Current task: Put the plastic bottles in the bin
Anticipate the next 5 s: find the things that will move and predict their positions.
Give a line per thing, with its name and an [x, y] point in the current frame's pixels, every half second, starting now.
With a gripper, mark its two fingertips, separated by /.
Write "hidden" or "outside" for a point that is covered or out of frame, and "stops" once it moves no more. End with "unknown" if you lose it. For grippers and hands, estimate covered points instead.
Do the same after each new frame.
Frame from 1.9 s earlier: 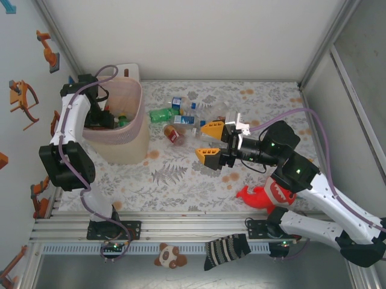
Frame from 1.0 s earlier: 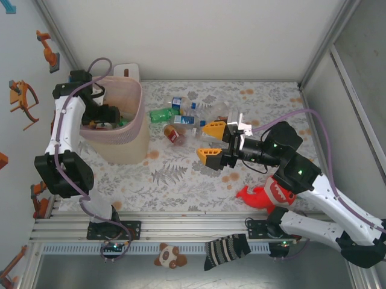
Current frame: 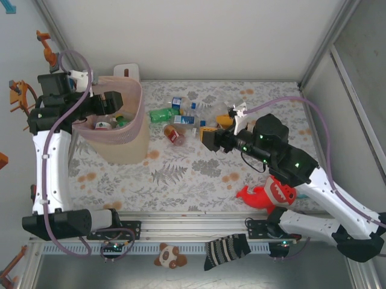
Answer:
amber tea bottle with red label: [174, 135] [174, 135] [174, 135] [174, 135] [174, 135] [174, 135] [174, 134] [176, 131] [178, 127] [182, 118] [188, 114]
robot's left gripper: [104, 98]/[121, 98] [118, 104]/[132, 109] [121, 111]/[135, 118] [119, 112]/[134, 120] [118, 112]/[133, 120] [118, 112]/[133, 120] [118, 112]/[133, 120] [118, 112]/[133, 120] [122, 113]/[136, 121] [149, 105]/[159, 117] [171, 103]/[177, 120]
robot's right gripper: [201, 129]/[216, 120] [217, 121]/[235, 125] [209, 135]/[228, 125] [181, 142]/[193, 128] [170, 132]/[184, 127] [169, 136]/[183, 132] [171, 142]/[184, 138] [173, 142]/[184, 138] [176, 140]/[189, 136] [179, 132]/[192, 125] [184, 127]/[194, 116]

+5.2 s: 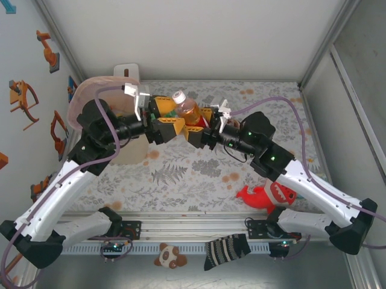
amber tea bottle with red label: [191, 113] [190, 115] [189, 115] [190, 116] [182, 112] [162, 103] [141, 93] [113, 95] [98, 109] [95, 118] [99, 123]
robot's left gripper: [178, 104]/[183, 122] [196, 108]/[200, 124] [195, 107]/[199, 126] [193, 108]/[197, 128] [193, 110]/[196, 126] [185, 109]/[190, 124] [150, 85]/[163, 95] [108, 86]/[123, 90] [91, 100]/[105, 102] [89, 112]/[102, 116] [94, 123]/[108, 126]
robot's right gripper: [184, 127]/[192, 114] [183, 131]/[190, 116] [182, 131]/[189, 116] [183, 132]/[190, 117] [183, 133]/[189, 117] [187, 138]/[194, 121] [196, 141]/[206, 124] [193, 142]/[203, 126] stops

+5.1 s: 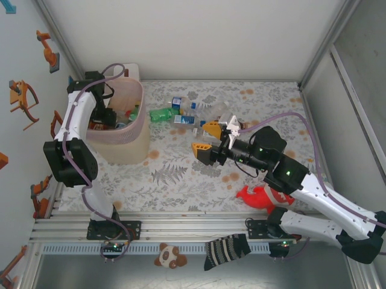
clear bottle with green and white label: [210, 135] [210, 135] [210, 135] [210, 135] [210, 135] [210, 135] [210, 135] [210, 135] [211, 139] [214, 142] [216, 143]
robot's left gripper: [95, 123]/[110, 125] [95, 112]/[113, 114] [99, 104]/[117, 104] [112, 98]/[126, 96] [117, 99]/[131, 97] [121, 102]/[134, 100] [123, 102]/[135, 101] [124, 102]/[136, 101] [125, 103]/[138, 101] stops
robot's right gripper: [193, 144]/[203, 128] [193, 143]/[204, 127] [200, 129]/[216, 119] [206, 131]/[221, 125] [208, 139]/[217, 128] [208, 138]/[214, 125] [208, 139]/[214, 125] [208, 142]/[212, 129] [211, 150]/[216, 138] [217, 155]/[223, 143] [219, 159]/[225, 147]

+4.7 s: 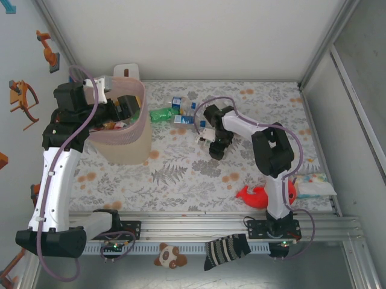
clear bottle with green and white label: [215, 143] [215, 142] [209, 133] [195, 117] [191, 105] [191, 101] [192, 100] [186, 95] [147, 83] [113, 82] [109, 94]
robot's left gripper: [127, 103]/[139, 101] [127, 103]/[140, 102] [133, 99]/[145, 98] [161, 99]/[172, 101] [174, 101]/[184, 103] [187, 105]/[195, 109] [188, 106]/[194, 109] [185, 100]/[192, 104] [149, 87]/[157, 88] [105, 86]/[112, 83] [103, 98]/[106, 92]
robot's right gripper: [217, 157]/[224, 145] [220, 159]/[225, 148] [214, 150]/[222, 139] [193, 134]/[203, 123] [180, 123]/[192, 115] [180, 119]/[192, 113] [181, 121]/[194, 115] [186, 120]/[200, 113] [193, 119]/[207, 111] stops

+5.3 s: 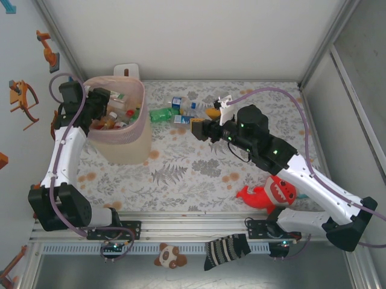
clear bottle with green and white label: [110, 98] [120, 105] stops
copper-brown coffee bottle: hidden hidden hidden hidden [235, 127] [235, 128] [234, 129] [233, 130] [232, 132] [230, 130] [223, 115]
robot's left gripper: [106, 102]/[108, 94] [104, 101]/[106, 87] [100, 93]/[103, 79] [102, 93]/[107, 83] [108, 99]/[112, 89] [108, 100]/[113, 90] [108, 100]/[113, 89] [108, 100]/[113, 90] [109, 101]/[114, 90] [111, 101]/[116, 91] [125, 93]/[131, 86]
robot's right gripper: [191, 120]/[206, 113] [195, 121]/[209, 113] [198, 122]/[214, 115] [217, 121]/[234, 115] [229, 129]/[242, 122] [228, 132]/[241, 123] [234, 136]/[246, 129] [238, 144]/[247, 140] [237, 146]/[243, 143] [236, 148]/[241, 146] [226, 131]/[232, 128]

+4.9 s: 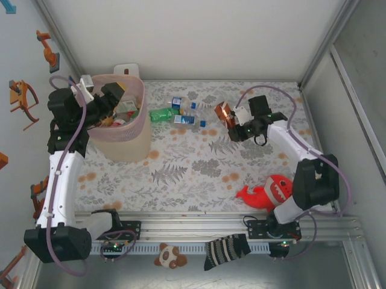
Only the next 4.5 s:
copper-brown coffee bottle: [227, 117] [204, 106] [191, 100] [183, 102] [180, 103] [179, 101] [151, 89] [115, 90] [110, 107] [114, 113]
robot's left gripper: [120, 96]/[125, 88] [151, 87]/[157, 91] [179, 93]/[181, 113] [188, 99]/[188, 121] [189, 102]/[189, 119] [188, 101]/[189, 116] [157, 83]/[165, 91] [113, 87]/[124, 88] [106, 110]/[118, 110] [105, 118]/[120, 117]
robot's right gripper: [230, 135]/[236, 133] [206, 127]/[210, 123] [190, 126]/[192, 119] [183, 130]/[183, 123] [181, 132]/[182, 125] [181, 136]/[183, 121] [192, 137]/[198, 121] [192, 139]/[198, 122] stops

